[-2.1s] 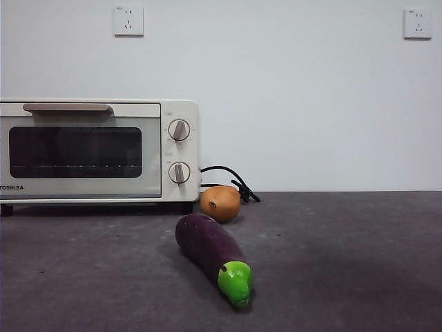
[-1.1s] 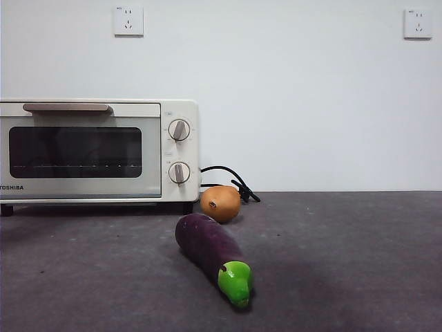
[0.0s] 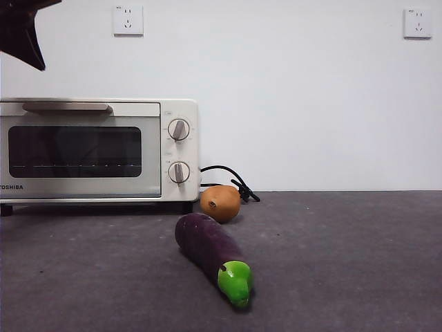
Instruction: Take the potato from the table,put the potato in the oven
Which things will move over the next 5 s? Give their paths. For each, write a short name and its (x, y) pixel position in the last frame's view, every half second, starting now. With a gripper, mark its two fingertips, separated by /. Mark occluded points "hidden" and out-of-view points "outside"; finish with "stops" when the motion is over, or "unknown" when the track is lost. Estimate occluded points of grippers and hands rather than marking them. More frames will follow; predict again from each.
oven door with glass window: (79, 150) (79, 150) (79, 150) (78, 150) (77, 151) (76, 153) (74, 159) (72, 183) (71, 187) (69, 203) (69, 203)
left gripper: (41, 71)/(45, 68) (54, 98)/(57, 96) (52, 104)/(55, 102) (49, 105)/(53, 104) (43, 109)/(47, 109) (45, 119)/(49, 118) (48, 138)/(53, 137) (34, 192)/(40, 191) (32, 203)/(37, 202) (30, 199)/(35, 198) (36, 160)/(41, 159)

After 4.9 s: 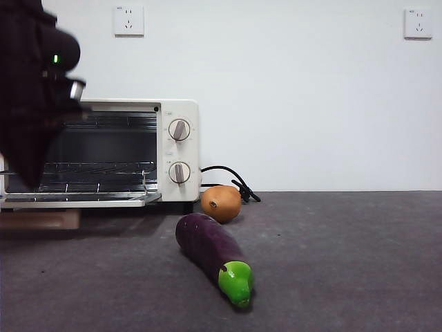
orange-brown potato: (221, 204) (221, 204) (221, 204) (221, 204) (221, 204) (221, 204) (221, 204) (221, 204) (229, 198) (177, 160) (103, 124)
left gripper: (31, 190)/(37, 188) (54, 48)/(59, 46) outside outside outside outside outside outside outside outside outside
right gripper: outside outside outside outside (171, 15)/(219, 38) (180, 107)/(232, 124) (192, 158)/(246, 172) (196, 194)/(251, 204) (208, 205)/(250, 211) (152, 169)/(195, 178) (76, 131)/(123, 144)

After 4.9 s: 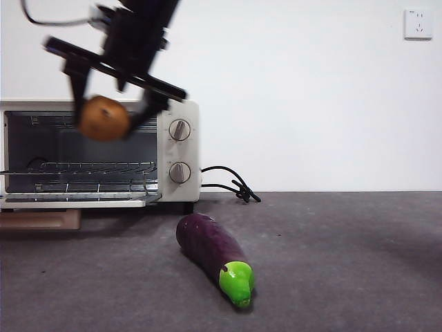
orange-brown potato: (104, 119) (103, 137) (105, 145) (109, 147) (112, 145) (115, 151) stops
right gripper: (76, 127)/(124, 139) (77, 143)/(119, 156) (82, 151)/(122, 162) (87, 152)/(126, 163) (91, 150)/(128, 160) (87, 134)/(139, 148) (85, 100)/(146, 109) outside outside outside outside

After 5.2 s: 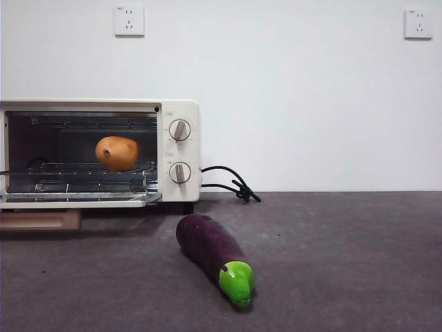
orange-brown potato: (117, 154) (117, 154) (117, 154) (117, 154) (119, 150) (123, 143) (126, 144) (128, 149) stops
oven door with glass window: (69, 203) (69, 203) (69, 203) (69, 203) (70, 194) (74, 165) (77, 153) (78, 150) stops

